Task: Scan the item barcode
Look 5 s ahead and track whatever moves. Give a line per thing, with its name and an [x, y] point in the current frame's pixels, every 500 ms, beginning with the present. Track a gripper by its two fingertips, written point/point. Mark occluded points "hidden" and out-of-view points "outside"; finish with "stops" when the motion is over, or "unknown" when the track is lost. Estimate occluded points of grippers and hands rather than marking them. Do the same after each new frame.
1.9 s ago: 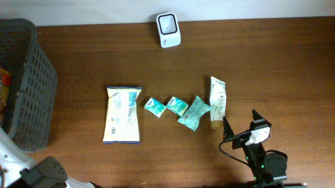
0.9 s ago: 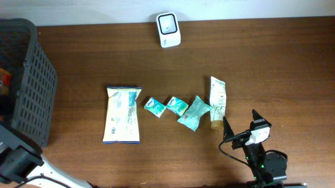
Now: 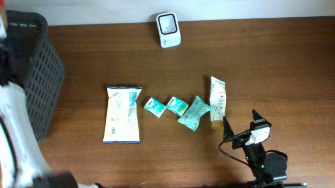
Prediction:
grey plastic basket: [27, 76] [24, 76] [19, 76] [19, 75] stops
orange spaghetti packet: [2, 13] hidden [147, 96] stops
small teal tissue pack: [155, 107] [157, 108] [161, 109] stops
robot's left gripper: outside [104, 60]/[104, 60] [133, 76]/[154, 75] [51, 39]/[79, 45] [37, 43]/[66, 47] [46, 65]/[79, 64] [33, 67]/[66, 66] stops
robot's right gripper: [226, 117]/[252, 111] [226, 117]/[252, 111] [226, 117]/[252, 111] [226, 117]/[252, 111] [226, 117]/[252, 111] [226, 117]/[252, 111] [226, 117]/[252, 111] [223, 119]/[248, 110] [221, 102]/[247, 97] [210, 109]/[228, 105] [209, 112]/[226, 106]

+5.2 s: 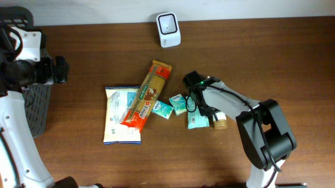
white tube with gold cap: [218, 103] [211, 88] [187, 75] [184, 76] [187, 80] [202, 87] [219, 92] [223, 93] [227, 83] [231, 78] [235, 80]
robot's right gripper: [214, 109]/[223, 106] [208, 97]/[209, 97] [183, 84]/[183, 84] [182, 84]/[182, 84] [181, 86]/[181, 86] [206, 94]/[206, 94] [213, 89]/[222, 90] [207, 105]/[207, 105] [242, 97]/[244, 97] [220, 63]/[224, 65] [206, 87]/[213, 89]

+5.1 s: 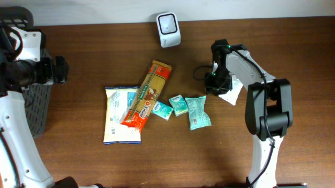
white tube with gold cap: [236, 81] [236, 81] [231, 81] [208, 78] [182, 71] [192, 27] [182, 20] [181, 27] [223, 40] [257, 64] [261, 78]
robot's right gripper: [207, 93]/[215, 94] [234, 80]/[247, 86] [231, 86]/[236, 89] [216, 97]/[216, 97] [183, 82]/[183, 82] [192, 31]/[192, 31] [183, 24]/[183, 24] [187, 31]/[187, 31] [216, 39]/[216, 39] [260, 74]/[260, 74] [260, 86]/[261, 86]

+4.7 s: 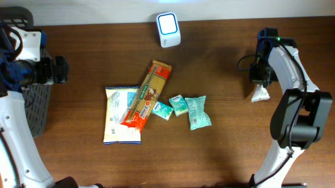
white tube with gold cap: [262, 76] [261, 79] [270, 81] [269, 82] [265, 81] [273, 80] stops
robot's right gripper: [261, 83]/[262, 83] [261, 86]/[261, 86] [276, 90]/[278, 90] [246, 73]/[256, 77] [215, 92]/[223, 93] [250, 86]/[260, 91] [230, 93]/[239, 97] [195, 106]/[203, 106] [208, 100]/[212, 101] [189, 87]/[189, 87] [189, 100]/[189, 100]

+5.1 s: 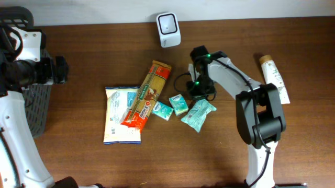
teal wipes pouch: [198, 115] [198, 114] [198, 114] [198, 114] [205, 105] [207, 87] [188, 35] [183, 10] [175, 15] [172, 18] [179, 18]
robot's right gripper: [194, 100]/[195, 99] [202, 99]/[206, 99] [211, 103]/[222, 105] [201, 111]/[206, 112] [212, 99]/[212, 99] [220, 91]/[220, 91] [187, 36]/[187, 36] outside [174, 13]/[174, 13] [172, 16]/[172, 16] [194, 18]/[194, 18]

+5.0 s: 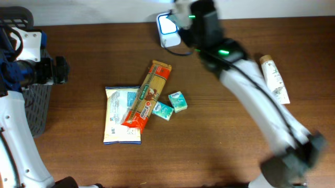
teal wipes pouch: [179, 18] [237, 65] [260, 88] stops
small teal tissue pack: [163, 110] [163, 110] [163, 110] [163, 110] [163, 110] [173, 105] [176, 103] [176, 105] [174, 109] [174, 110] [175, 107]
small teal tissue pack: [177, 102] [177, 102] [177, 102] [177, 102] [177, 102] [194, 97] [196, 96] [196, 96] hidden [196, 96] [196, 96]
robot's right gripper: [194, 18]/[194, 18] [259, 64]/[259, 64] [262, 76]/[272, 82] [176, 80]/[183, 79] [161, 101]/[165, 100] [183, 101]/[186, 100] [182, 96]/[185, 96] [182, 104]/[189, 103] [180, 111]/[186, 110] [182, 109]/[182, 109] [182, 94]/[191, 91]

